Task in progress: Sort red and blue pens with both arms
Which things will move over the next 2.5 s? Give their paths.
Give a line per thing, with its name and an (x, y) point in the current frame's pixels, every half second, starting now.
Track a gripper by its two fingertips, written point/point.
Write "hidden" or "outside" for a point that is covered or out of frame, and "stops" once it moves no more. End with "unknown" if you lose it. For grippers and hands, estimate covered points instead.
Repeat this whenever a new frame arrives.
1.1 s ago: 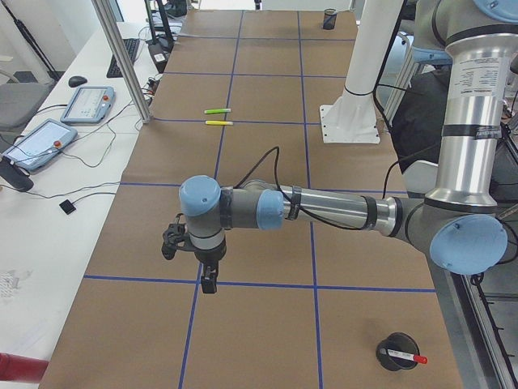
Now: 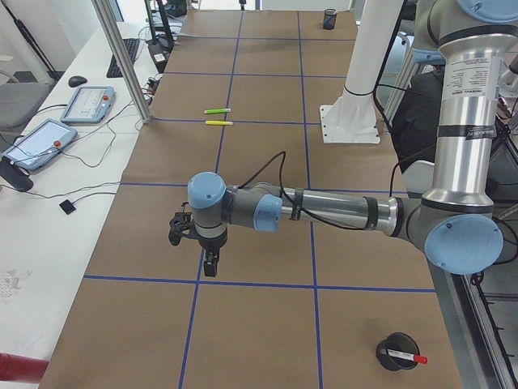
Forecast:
robot's left gripper: (212, 272)/(217, 245) (225, 285)/(230, 257) (224, 275)/(229, 247) stops
robot's right gripper: (243, 12)/(244, 6) (253, 14)/(255, 8) (255, 12)/(257, 7) (255, 12)/(257, 7) (258, 11)/(260, 6) (262, 10)/(264, 5)

